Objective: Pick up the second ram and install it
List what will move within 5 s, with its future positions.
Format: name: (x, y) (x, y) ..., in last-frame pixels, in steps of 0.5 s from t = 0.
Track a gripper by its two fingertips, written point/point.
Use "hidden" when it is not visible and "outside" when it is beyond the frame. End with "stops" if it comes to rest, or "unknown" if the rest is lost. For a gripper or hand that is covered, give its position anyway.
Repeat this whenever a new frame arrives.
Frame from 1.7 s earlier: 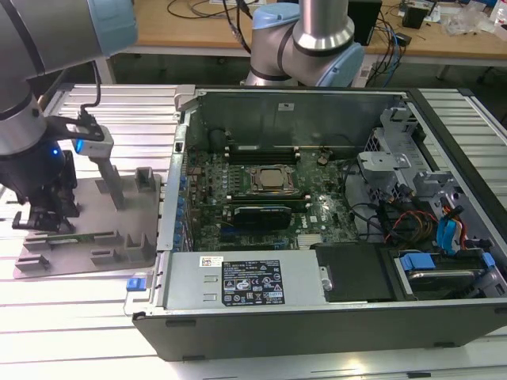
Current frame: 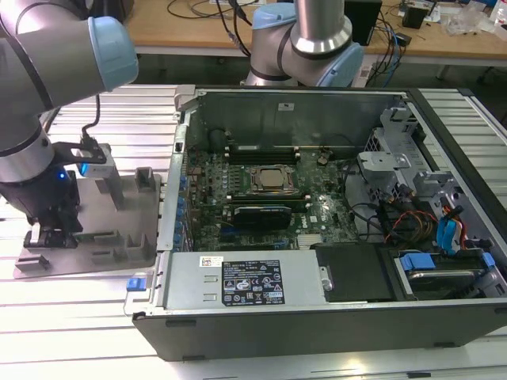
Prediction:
green RAM stick: (71, 237) (71, 238) (71, 238) (69, 237) (68, 236) (67, 235) (64, 232) (61, 228) (60, 226) stops
gripper: (72, 235)/(68, 248) (72, 236)/(68, 248) (70, 242)/(70, 242) (70, 242)/(70, 242) (70, 242)/(70, 242) (70, 241)/(70, 242) (65, 232)/(65, 233) (62, 228)/(62, 228) (62, 226)/(61, 227) stops

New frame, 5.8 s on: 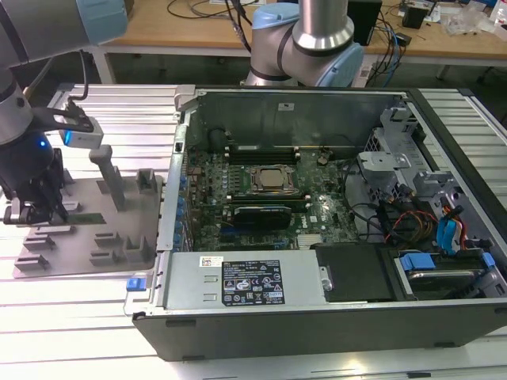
green RAM stick: (55, 221) (54, 219) (53, 217) (52, 215) (49, 211) (47, 207) (45, 203) (42, 200) (37, 194) (34, 189) (32, 186)
gripper: (58, 220)/(58, 221) (57, 218)/(57, 219) (56, 217)/(56, 217) (55, 214)/(55, 215) (53, 210)/(52, 210) (50, 205)/(49, 205) (47, 201)/(47, 201) (45, 197)/(45, 197) (42, 192)/(42, 192) (39, 185)/(39, 186) (37, 181)/(36, 182)

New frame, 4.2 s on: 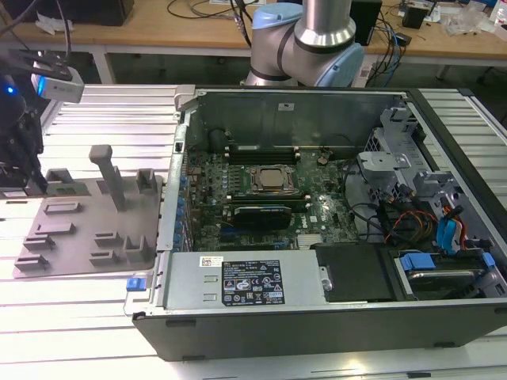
green RAM stick: (36, 192) (33, 188) (31, 184) (28, 180) (24, 173) (19, 166) (14, 159) (10, 152) (5, 146) (5, 143) (15, 143)
gripper: (41, 189)/(40, 189) (38, 183)/(37, 183) (36, 180)/(36, 180) (34, 177)/(34, 177) (31, 171)/(31, 171) (27, 163)/(27, 164) (20, 151)/(20, 151) (13, 138)/(13, 138) (13, 138)/(13, 138) (13, 138)/(13, 138) (26, 138)/(26, 138)

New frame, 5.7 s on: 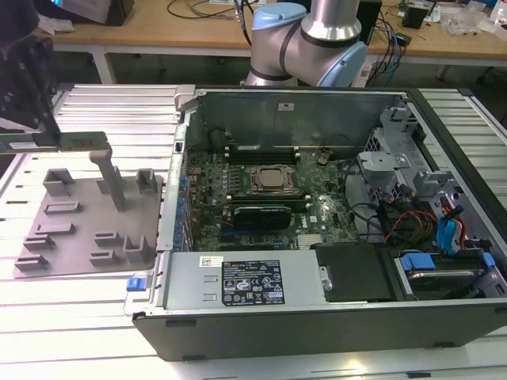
green RAM stick: (47, 142) (73, 142) (100, 142) (127, 142) (152, 142) (173, 142) (193, 142) (214, 142) (232, 141) (247, 140) (258, 137)
gripper: (63, 138)/(63, 139) (89, 138)/(89, 139) (117, 139)/(117, 139) (143, 139)/(143, 139) (163, 139)/(163, 139) (182, 139)/(182, 139) (207, 139)/(207, 139) (224, 139)/(224, 139) (239, 138)/(239, 139) (255, 136)/(255, 136) (269, 134)/(269, 134)

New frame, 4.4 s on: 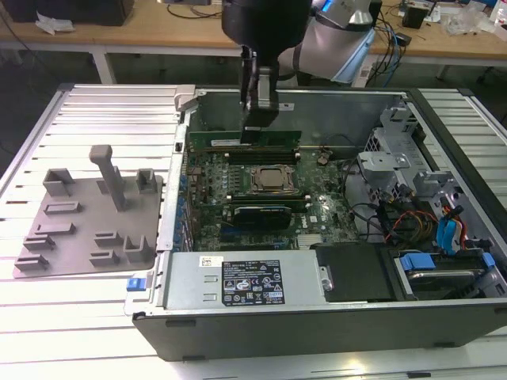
green RAM stick: (245, 140) (256, 138) (272, 136) (292, 133) (297, 136) (295, 133) (293, 136) (292, 143) (291, 146) (290, 148) (289, 151)
gripper: (252, 136)/(252, 137) (266, 134)/(266, 135) (282, 132)/(282, 133) (298, 131)/(298, 131) (303, 134)/(303, 134) (301, 132)/(301, 132) (296, 135)/(296, 135) (294, 142)/(294, 143) (293, 147)/(293, 147) (292, 151)/(292, 151) (291, 151)/(291, 151)

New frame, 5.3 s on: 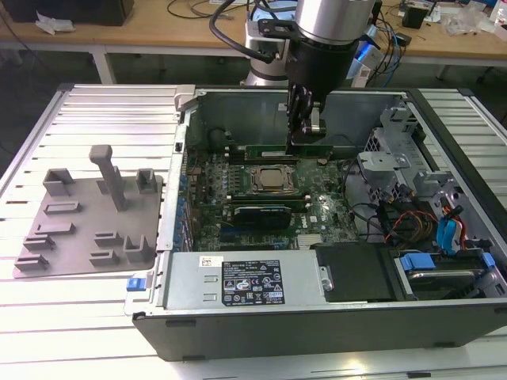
gripper: (291, 151)/(291, 151) (291, 151)/(291, 151) (290, 151)/(291, 152) (290, 152)/(290, 152) (289, 153)/(289, 153) (289, 155)/(289, 155) (288, 157)/(288, 157) (288, 158)/(288, 158) (287, 159)/(287, 159) stops

